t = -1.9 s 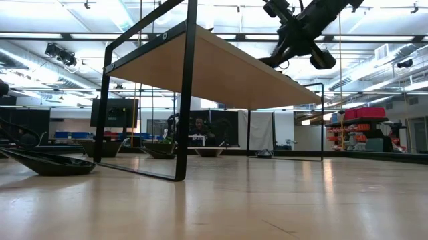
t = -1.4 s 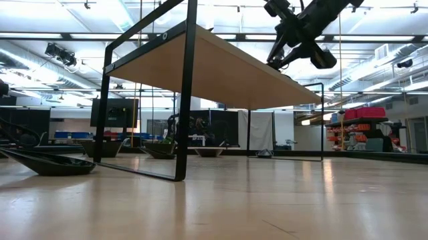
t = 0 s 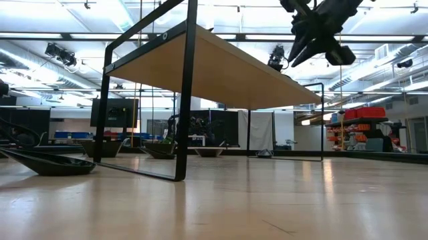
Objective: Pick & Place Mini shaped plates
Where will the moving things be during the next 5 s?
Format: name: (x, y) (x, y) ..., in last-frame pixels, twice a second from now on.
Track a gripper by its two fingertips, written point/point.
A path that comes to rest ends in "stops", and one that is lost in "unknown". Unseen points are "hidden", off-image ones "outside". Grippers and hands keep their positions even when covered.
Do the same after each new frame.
robot's right gripper: (286, 61)/(290, 65) (280, 69)/(281, 69) (275, 66)/(275, 66) (277, 64)/(277, 64) (274, 68)/(274, 68) (282, 69)/(282, 69) (276, 74)/(276, 74) (279, 66)/(279, 66) (267, 32)/(267, 32) (272, 42)/(272, 42) (265, 56)/(265, 56)

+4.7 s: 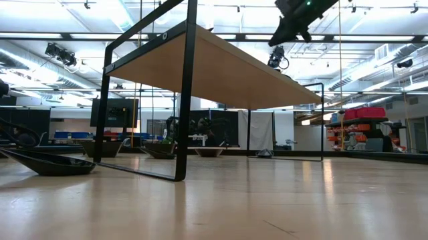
robot's right gripper: (267, 45)/(267, 45) (264, 62)/(264, 62) (277, 68)/(277, 68) (288, 82)/(288, 82) (291, 109)/(293, 111) (277, 125)/(290, 133) (268, 138)/(284, 147) (265, 144)/(280, 152) (264, 145)/(280, 153) (267, 145)/(284, 153) (265, 150)/(278, 156)

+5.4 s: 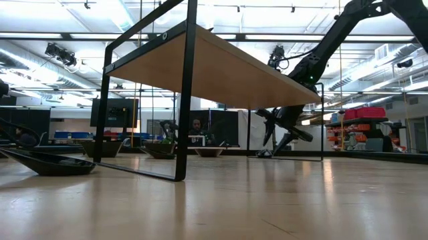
black teardrop-shaped mini plate: (264, 154) (263, 154) (262, 154) (261, 154) (268, 141) (274, 128) (271, 104) (261, 72) (251, 41) (248, 20) (249, 6)
robot's right gripper: (262, 147)/(273, 153) (259, 147)/(267, 152) (263, 150)/(268, 153) (265, 152)/(266, 152) (267, 149)/(267, 149) (276, 132)/(276, 132) (283, 97)/(283, 97) (276, 60)/(276, 60) (260, 39)/(260, 39) (246, 12)/(246, 12) outside

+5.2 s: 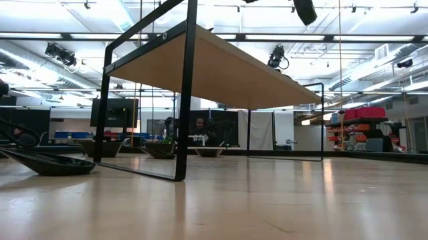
black teardrop-shaped mini plate: (250, 0) hidden hidden hidden hidden hidden hidden hidden (215, 26) (196, 10) (191, 22)
robot's right gripper: (245, 1)/(245, 1) outside outside outside outside outside outside outside (224, 20)/(224, 20) outside (198, 8)/(198, 8)

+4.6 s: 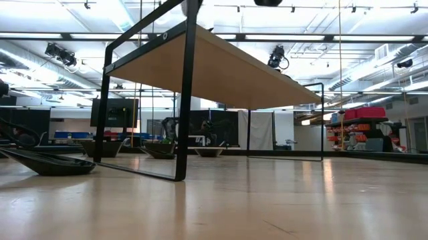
black teardrop-shaped mini plate: (191, 6) (191, 26) (192, 29) (190, 28) (188, 25) (188, 27) (187, 29) stops
robot's right gripper: outside (197, 16)/(197, 16) (198, 21)/(198, 21) (198, 17)/(198, 17) (198, 13)/(198, 12) (192, 9)/(190, 5) outside outside outside outside (292, 6)/(292, 7)

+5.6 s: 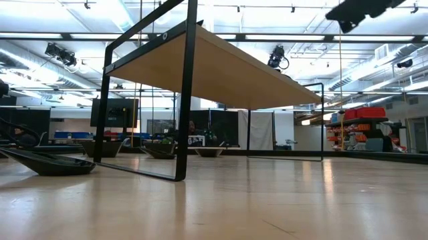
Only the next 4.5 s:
robot's right gripper: (325, 14)/(325, 14) (350, 10)/(350, 10) outside (373, 1)/(373, 1) outside outside outside outside stops

